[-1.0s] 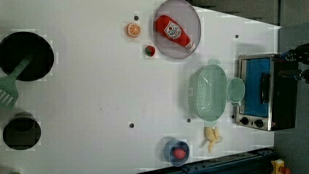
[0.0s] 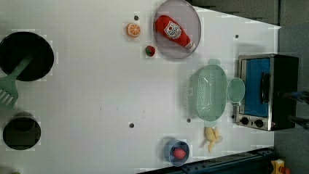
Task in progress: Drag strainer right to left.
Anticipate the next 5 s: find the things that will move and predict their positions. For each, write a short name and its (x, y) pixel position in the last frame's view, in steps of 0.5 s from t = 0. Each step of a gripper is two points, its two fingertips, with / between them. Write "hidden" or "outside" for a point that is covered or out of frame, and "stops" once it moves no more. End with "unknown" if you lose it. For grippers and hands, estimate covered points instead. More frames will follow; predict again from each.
green oval strainer: (209, 93) (209, 93) (209, 93) (207, 93) (200, 93) (193, 92) (181, 94) (169, 97) (160, 94) (143, 94) (124, 97)
black robot gripper: (283, 95)/(288, 118) (219, 93)/(227, 112) (202, 82)/(207, 102) (197, 83)/(197, 103) (189, 83)/(189, 104) (181, 83)/(181, 105) (168, 83)/(168, 107) (151, 87)/(153, 110) (141, 83)/(142, 106) (124, 81)/(125, 106) (104, 84)/(105, 111)

